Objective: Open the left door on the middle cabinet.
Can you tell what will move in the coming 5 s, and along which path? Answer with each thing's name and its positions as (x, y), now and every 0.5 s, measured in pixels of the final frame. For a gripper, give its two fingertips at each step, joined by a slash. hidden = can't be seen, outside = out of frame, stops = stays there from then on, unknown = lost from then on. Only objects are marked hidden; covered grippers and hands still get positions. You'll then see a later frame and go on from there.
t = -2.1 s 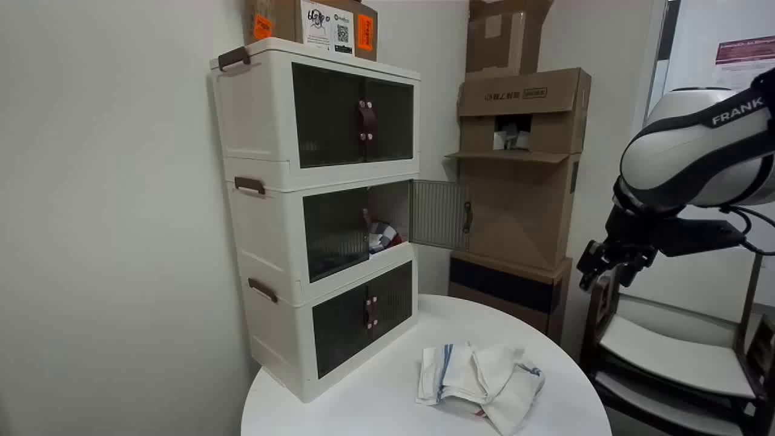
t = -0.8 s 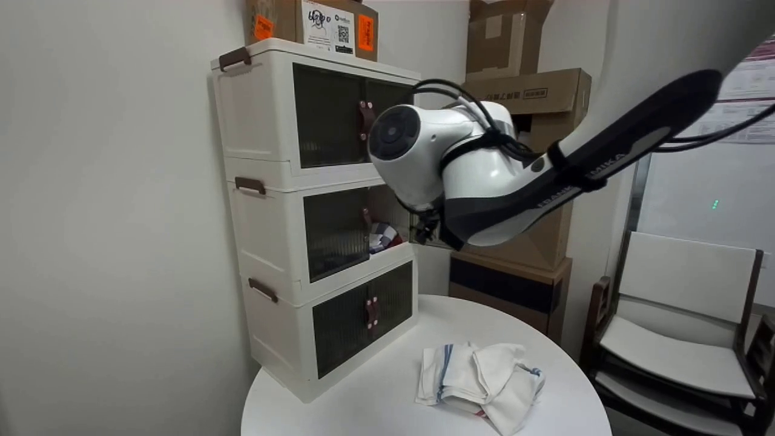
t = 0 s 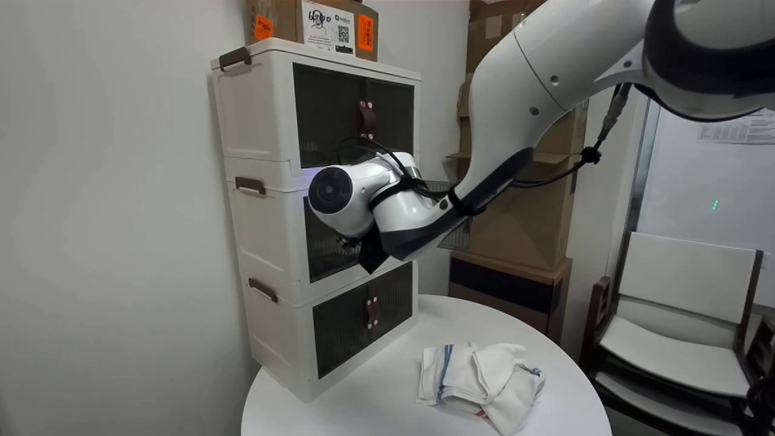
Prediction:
gripper: (382, 217)/(357, 241) (377, 212)/(351, 231) (383, 210)/(357, 229) (389, 211)/(366, 226) (374, 222)/(366, 227) (376, 230)/(375, 231) (386, 241)/(378, 245) (393, 258)/(367, 274) (398, 258)/(366, 278) (402, 249)/(377, 272) (403, 185)/(382, 205)

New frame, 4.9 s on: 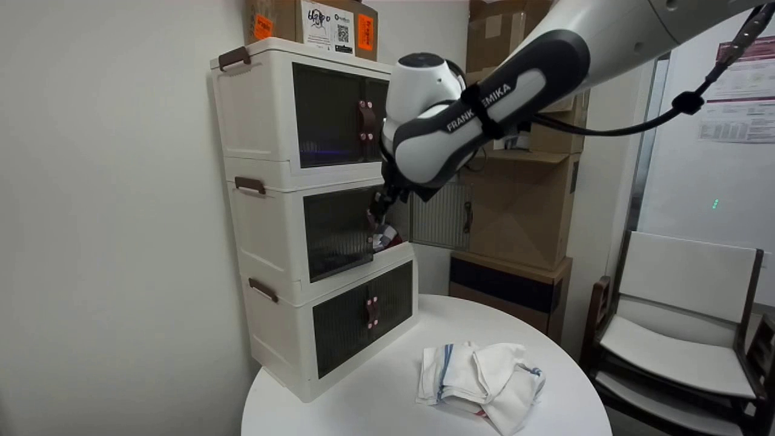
tinted cabinet door with brown handle: (339, 233) (339, 233) (339, 233) (339, 233) (339, 233) (338, 232) (338, 232) (340, 233) (337, 238) (329, 244) (312, 253)
gripper: (402, 202)/(380, 222) (399, 170)/(380, 190) (382, 185)/(366, 204) (376, 189)/(364, 208) (378, 187)/(367, 206) (372, 190)/(363, 209) (372, 191)/(361, 208) (377, 191)/(363, 207) (383, 196)/(368, 211) (373, 205)/(356, 222) (340, 218)/(320, 238)

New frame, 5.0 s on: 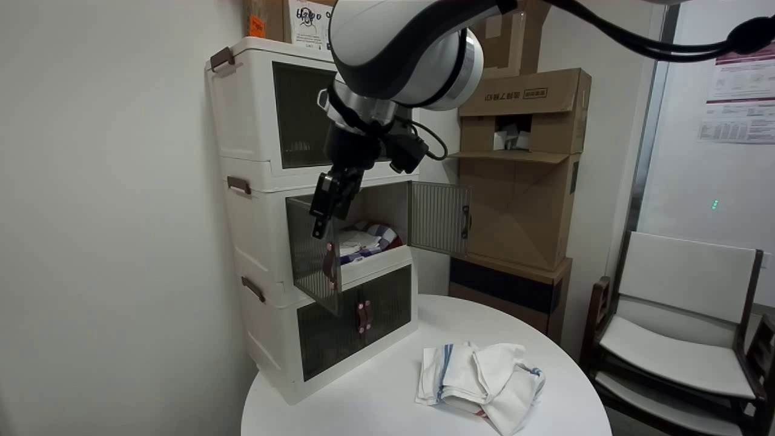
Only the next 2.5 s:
gripper: (340, 218)/(320, 238) (332, 221)/(310, 241) (346, 164)/(314, 172) (394, 95)/(359, 101) (464, 169)/(434, 180) (484, 233)/(455, 242)

